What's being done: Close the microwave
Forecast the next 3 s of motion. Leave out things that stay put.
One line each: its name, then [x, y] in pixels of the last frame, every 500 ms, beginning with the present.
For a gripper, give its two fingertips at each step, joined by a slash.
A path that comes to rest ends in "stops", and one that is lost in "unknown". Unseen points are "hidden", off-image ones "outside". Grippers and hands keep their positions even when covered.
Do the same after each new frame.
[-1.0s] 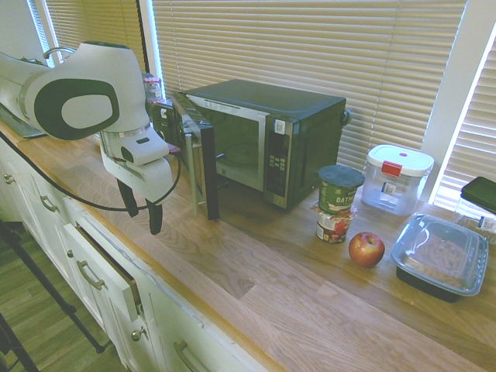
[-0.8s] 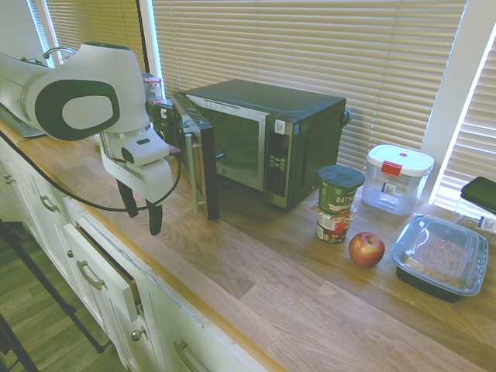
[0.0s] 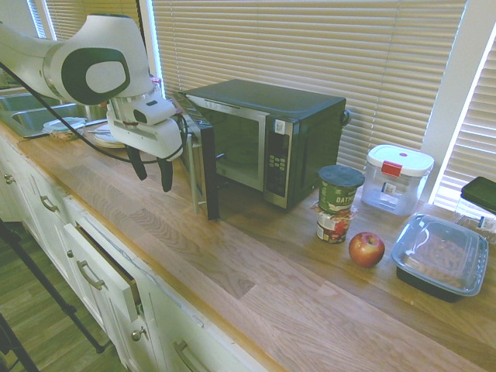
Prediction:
robot gripper: [143, 179]/[167, 191] [158, 145]/[181, 156] [191, 132]/[214, 142] [215, 126]/[235, 136] [204, 133]/[226, 143] [176, 161]/[198, 176] [157, 186]/[179, 205]

